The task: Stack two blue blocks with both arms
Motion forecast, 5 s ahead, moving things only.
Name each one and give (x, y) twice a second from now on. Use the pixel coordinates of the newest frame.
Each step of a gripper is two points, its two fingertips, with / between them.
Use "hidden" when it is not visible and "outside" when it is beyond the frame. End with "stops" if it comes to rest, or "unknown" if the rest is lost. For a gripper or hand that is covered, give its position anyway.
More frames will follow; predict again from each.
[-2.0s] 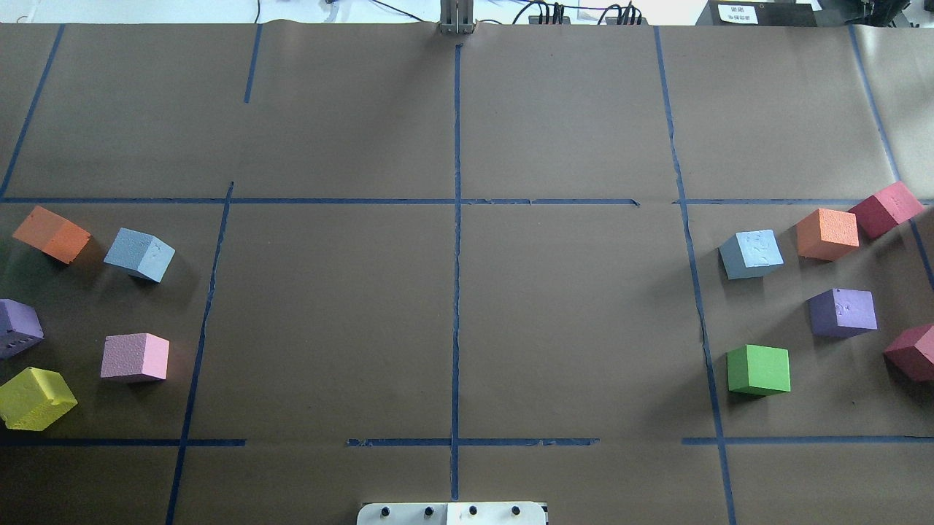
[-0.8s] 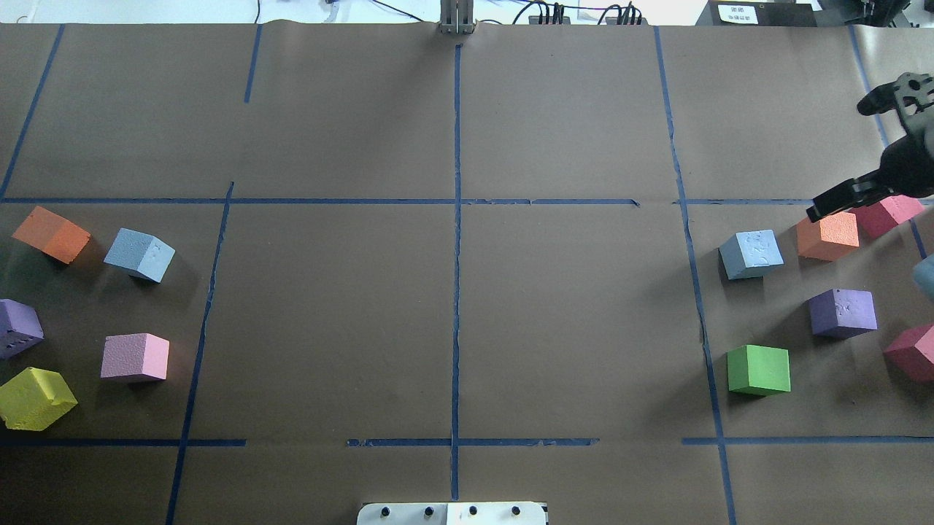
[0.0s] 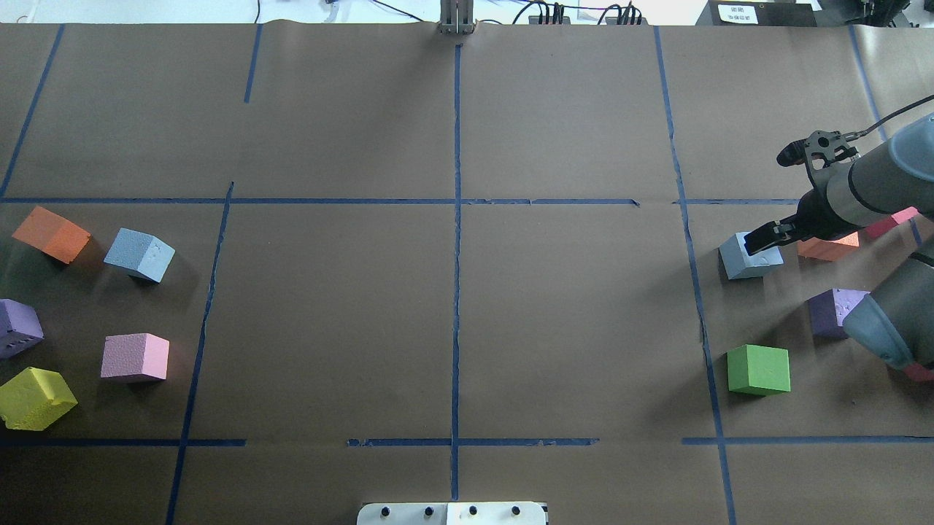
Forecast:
light blue block: (752, 254) (752, 254) (752, 255) (753, 255) (728, 243) (614, 226) (480, 228) (451, 245) stops
robot's right gripper: (746, 250)/(795, 236) (739, 251)/(787, 237) (735, 259)/(783, 245) (727, 268)/(772, 255) (723, 264)/(753, 256) (595, 229)/(629, 225) (450, 232)/(484, 233) (431, 256)/(469, 256) (417, 238)/(471, 239) (518, 145)/(578, 145) (786, 152)/(839, 134)

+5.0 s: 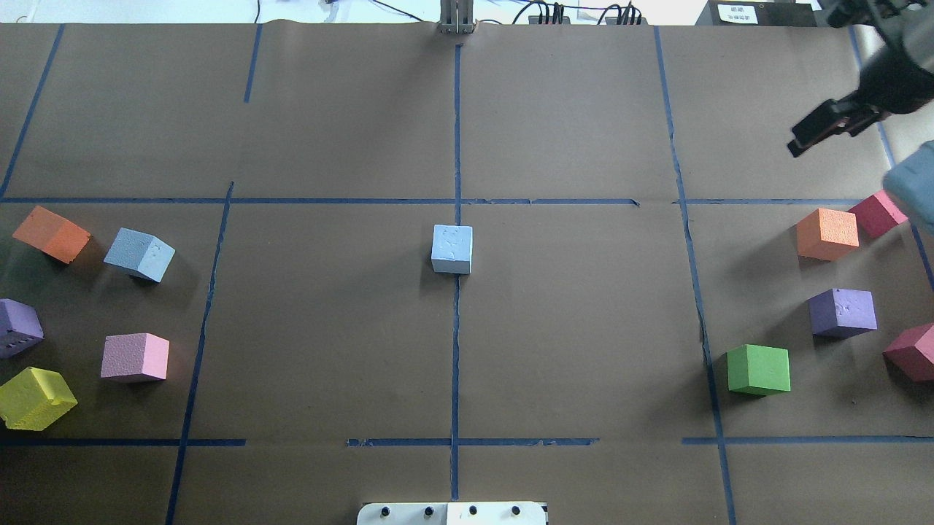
light blue block: (139, 255) (139, 255) (139, 255) (139, 255) (139, 255) (139, 255) (178, 237) (218, 218) (309, 218) (416, 234) (443, 236)
robot's left gripper: outside outside outside/(24, 218) (85, 237)/(135, 251) (105, 246)/(154, 261) (114, 250)/(162, 263) (130, 256)/(166, 266) (176, 227)/(206, 235) (314, 221)/(348, 224) (417, 243)/(452, 244) (430, 242)/(463, 245)
robot's right gripper: (794, 154)/(847, 135) outside outside stops

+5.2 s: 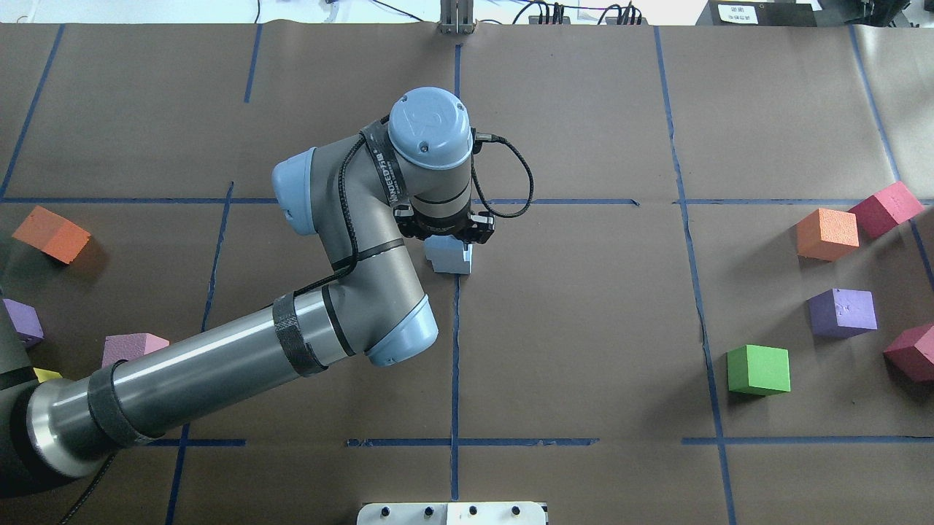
robot's left gripper: (431, 242)/(464, 245) (429, 241)/(463, 244) (427, 225)/(483, 228) (351, 167)/(408, 170) (115, 144)/(167, 158) outside outside outside stops

